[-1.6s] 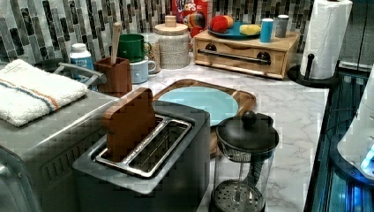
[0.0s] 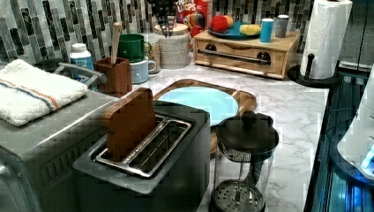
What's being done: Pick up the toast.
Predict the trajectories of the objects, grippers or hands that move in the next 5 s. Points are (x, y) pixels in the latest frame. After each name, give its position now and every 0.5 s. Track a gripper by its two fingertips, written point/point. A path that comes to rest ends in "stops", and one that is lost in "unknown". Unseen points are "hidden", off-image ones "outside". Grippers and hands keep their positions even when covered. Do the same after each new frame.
brown toast slice: (130, 127) (130, 127) (130, 127) (130, 127) (130, 127) (130, 127) (130, 127) (131, 127) (131, 126) (127, 106) (122, 61)
black gripper with blue fingers: (165, 37)/(170, 36) (138, 45)/(171, 46) (115, 55)/(163, 57) (99, 67)/(142, 69) (88, 75)/(129, 79) (86, 77)/(128, 85) (96, 94)/(138, 103) (118, 108)/(146, 115) (127, 112)/(139, 118) (124, 89)/(135, 94) (119, 44)/(130, 49)

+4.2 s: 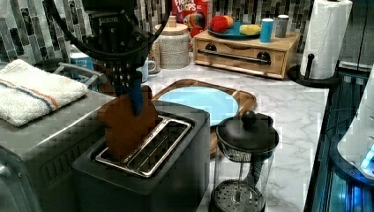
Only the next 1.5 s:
brown toast slice: (129, 125) (125, 93) (119, 36) (150, 10)
black gripper with blue fingers: (126, 110)/(137, 115) (122, 75)/(133, 80) (117, 21)/(128, 25) outside

